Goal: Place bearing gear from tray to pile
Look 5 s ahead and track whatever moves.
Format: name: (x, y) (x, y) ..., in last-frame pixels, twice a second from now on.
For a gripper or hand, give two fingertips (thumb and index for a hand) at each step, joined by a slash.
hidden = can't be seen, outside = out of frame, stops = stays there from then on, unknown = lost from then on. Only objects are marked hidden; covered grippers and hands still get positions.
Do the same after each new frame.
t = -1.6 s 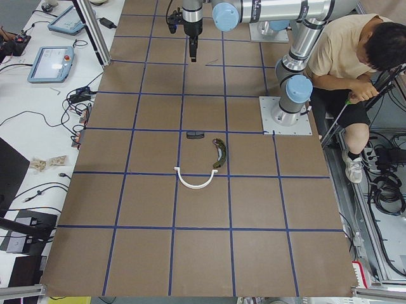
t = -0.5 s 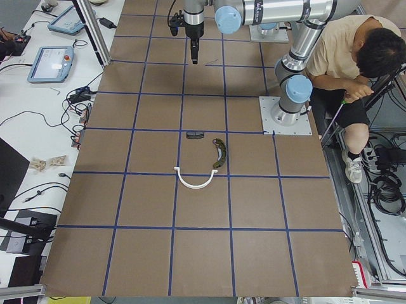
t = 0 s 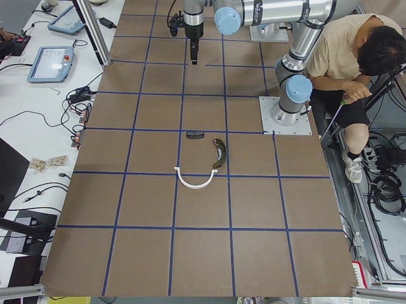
hand on the right: outside outside (345, 61)/(336, 69) (344, 62)/(335, 69) (342, 63)/(334, 69) (342, 64)/(334, 70) (350, 72)/(345, 77) (357, 77)/(353, 82) (353, 75)/(350, 79) (350, 72)/(346, 77) (349, 71)/(344, 75)
robot's right gripper: outside outside outside outside outside outside outside outside (193, 7)/(192, 6) (195, 28)/(194, 26) (203, 52)/(203, 50)

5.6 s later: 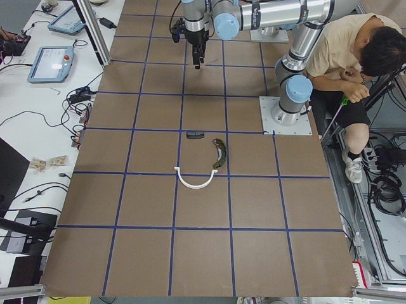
small black bearing gear: (202, 62) (203, 66) (204, 70) (205, 72) (205, 72) (205, 72) (205, 72) (205, 72) (198, 72) (194, 85) (193, 111)
hand on the right: (348, 68)/(342, 73) (348, 69)/(342, 73) (348, 69)/(342, 74) (353, 74)/(350, 79) (361, 83)/(363, 88) outside outside outside outside outside outside
robot's left gripper: (198, 69)/(199, 57) (200, 71)/(200, 59) (201, 69)/(202, 57) (199, 67)/(201, 55) (198, 68)/(202, 58) (201, 76)/(205, 67) (203, 77)/(206, 70) (204, 76)/(206, 72) (200, 75)/(201, 72) (187, 85)/(188, 82) (191, 122)/(191, 118)
robot's right gripper: (202, 61)/(202, 58) (189, 33)/(191, 25) (186, 3)/outside outside outside outside outside outside outside (183, 8)/(183, 6) (191, 39)/(191, 36)

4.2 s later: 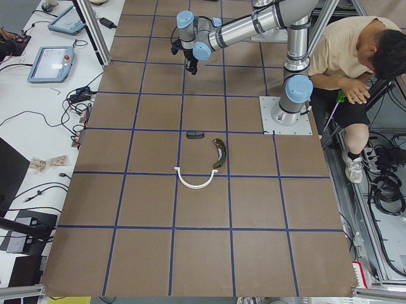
small black bearing gear: (194, 72) (194, 98) (193, 123) (193, 143) (195, 145) (197, 148) stops
robot's left gripper: (194, 75)/(195, 72) (186, 103)/(187, 99) (195, 134)/(196, 130) (196, 145)/(196, 141) (197, 151)/(198, 146) (196, 152)/(197, 141) (187, 128)/(189, 113) (187, 93)/(189, 81) (191, 75)/(195, 64) (195, 74)/(199, 63) (195, 76)/(200, 66)
robot's right gripper: outside (185, 22)/(184, 20) (196, 53)/(197, 51) (200, 68)/(201, 66) (185, 50)/(187, 43) (176, 9)/outside outside outside outside outside outside

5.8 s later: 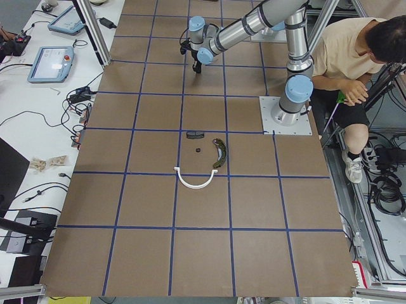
small black bearing gear: (200, 70) (194, 75) (186, 83) (186, 114) (189, 128) (193, 143) (196, 154) (197, 154) stops
hand on the left: (363, 88)/(367, 97) (363, 89)/(367, 97) (362, 91)/(366, 98) (360, 91)/(364, 99) (358, 91)/(361, 99) (357, 91)/(359, 99) (356, 90)/(358, 98) (357, 90)/(358, 97) (357, 89)/(358, 96) (357, 87)/(360, 94) (357, 86)/(360, 93)
hand on the right: (349, 100)/(344, 105) (348, 102)/(343, 106) (348, 99)/(344, 103) (346, 99)/(341, 104) (343, 99)/(337, 103) (339, 99)/(334, 102) (337, 99)/(333, 102) (340, 98)/(336, 103) (343, 98)/(339, 104) (345, 97)/(342, 103) (346, 97)/(343, 103)
robot's left gripper: (198, 74)/(199, 71) (195, 75)/(196, 72) (186, 85)/(187, 82) (186, 116)/(187, 112) (193, 146)/(193, 141) (197, 153)/(197, 149) (198, 155)/(198, 150) (198, 156)/(198, 149) (193, 157)/(195, 141) (182, 126)/(185, 111) (184, 90)/(187, 77)

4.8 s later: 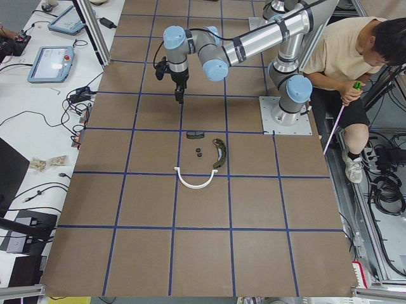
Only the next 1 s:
robot's left gripper: (182, 104)/(185, 90) (188, 76)/(191, 64) (195, 63)/(198, 51)

